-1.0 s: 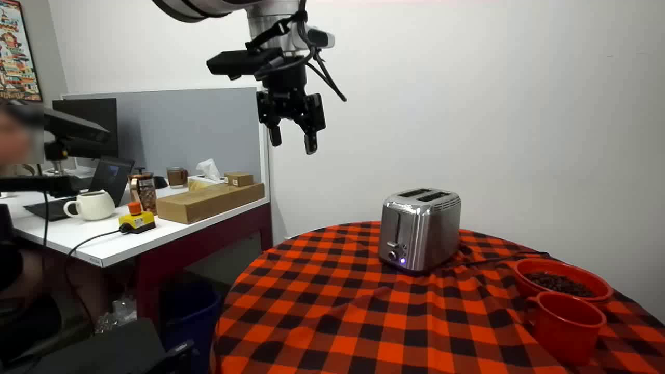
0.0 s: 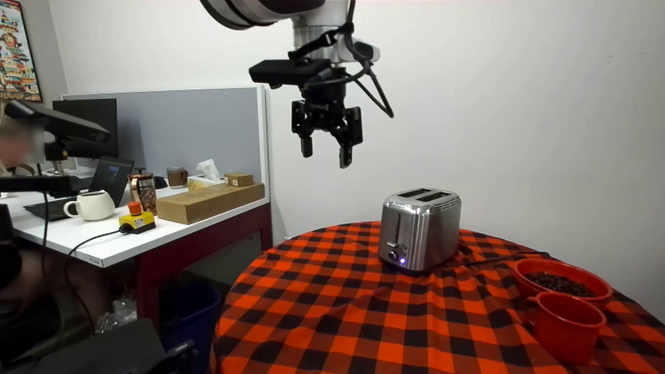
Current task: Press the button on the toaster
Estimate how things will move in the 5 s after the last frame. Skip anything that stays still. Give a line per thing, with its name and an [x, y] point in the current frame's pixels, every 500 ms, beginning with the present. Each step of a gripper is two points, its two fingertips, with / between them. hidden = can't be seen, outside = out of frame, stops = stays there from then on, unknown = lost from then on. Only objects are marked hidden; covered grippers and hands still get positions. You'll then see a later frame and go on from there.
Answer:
toaster lever: [393, 245] [393, 245] [393, 245] [393, 245] [393, 245] hidden hidden hidden hidden hidden [393, 220]
gripper: [345, 167]/[311, 158] [408, 207]/[368, 197] [437, 242]/[397, 234] [439, 255]/[399, 249] [435, 267]/[395, 261] [432, 268]/[395, 264] [438, 267]/[402, 265] [437, 264]/[402, 263] [426, 273]/[391, 268] [436, 246]/[400, 237] [450, 217]/[410, 211]

